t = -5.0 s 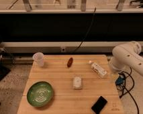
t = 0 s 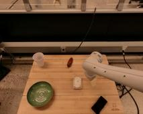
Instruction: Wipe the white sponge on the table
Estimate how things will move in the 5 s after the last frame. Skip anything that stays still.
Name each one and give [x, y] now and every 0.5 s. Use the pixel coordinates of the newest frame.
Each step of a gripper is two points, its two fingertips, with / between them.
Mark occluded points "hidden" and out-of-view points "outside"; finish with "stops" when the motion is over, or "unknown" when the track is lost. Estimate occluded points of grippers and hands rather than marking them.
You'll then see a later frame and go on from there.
robot's right gripper: [92, 86]/[83, 73] [92, 86]/[83, 73] [92, 86]/[83, 73] [92, 86]/[82, 74] [92, 86]/[81, 74] [92, 86]/[81, 75] [92, 86]/[80, 76] [92, 86]/[80, 77] [92, 87]/[79, 78] [91, 87]/[78, 79] [91, 87]/[78, 79]

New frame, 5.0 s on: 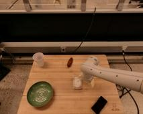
robot's right gripper: [91, 87]/[78, 79] [91, 88]/[78, 80] [91, 88]/[78, 80] [91, 88]/[77, 81] [88, 88]/[79, 83] [88, 88]/[80, 83] [86, 84]/[84, 83] [86, 84]/[85, 83] [85, 83]/[85, 83] stops

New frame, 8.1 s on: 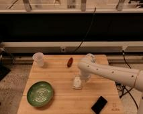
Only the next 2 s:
robot's right gripper: [83, 83]/[82, 83] [85, 84]/[80, 82] [88, 83]/[75, 79] [86, 83]/[72, 79] [85, 84]/[70, 80]

